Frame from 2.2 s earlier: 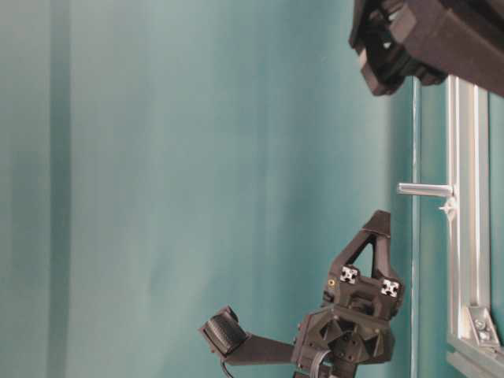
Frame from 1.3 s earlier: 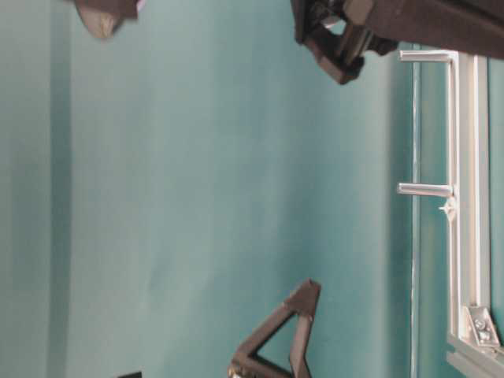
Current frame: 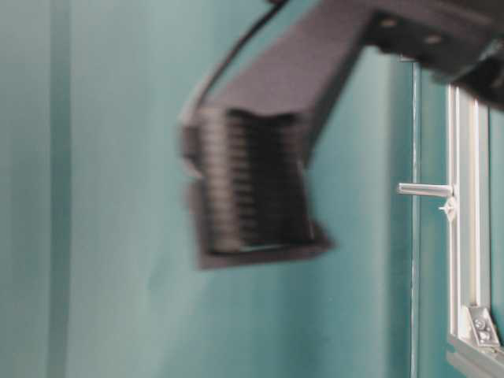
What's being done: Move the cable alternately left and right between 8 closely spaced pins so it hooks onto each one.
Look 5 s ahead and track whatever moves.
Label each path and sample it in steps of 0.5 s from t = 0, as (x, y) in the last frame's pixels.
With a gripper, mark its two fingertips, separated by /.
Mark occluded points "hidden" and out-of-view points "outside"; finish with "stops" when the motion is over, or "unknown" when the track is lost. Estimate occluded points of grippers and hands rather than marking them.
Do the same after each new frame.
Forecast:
robot's right gripper: outside outside outside outside outside outside outside outside outside outside (486, 57)/(489, 35)

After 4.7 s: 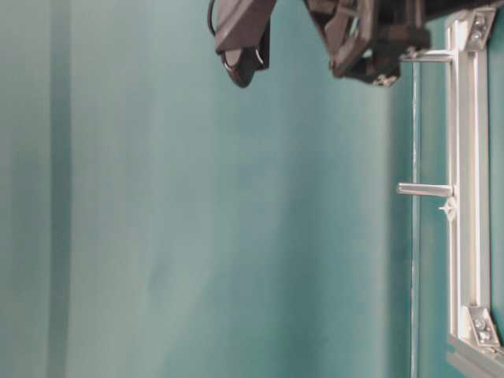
robot's right gripper: (500, 3)/outside (491, 98)/(494, 77) (502, 129)/outside outside outside outside outside outside outside outside outside

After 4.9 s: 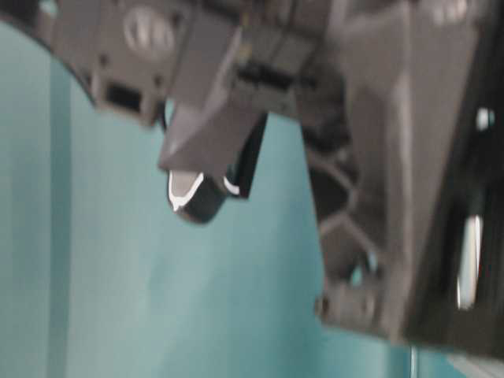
robot's right gripper: outside outside outside outside outside outside outside (473, 277)/(477, 253) (495, 347)/(500, 323) outside outside

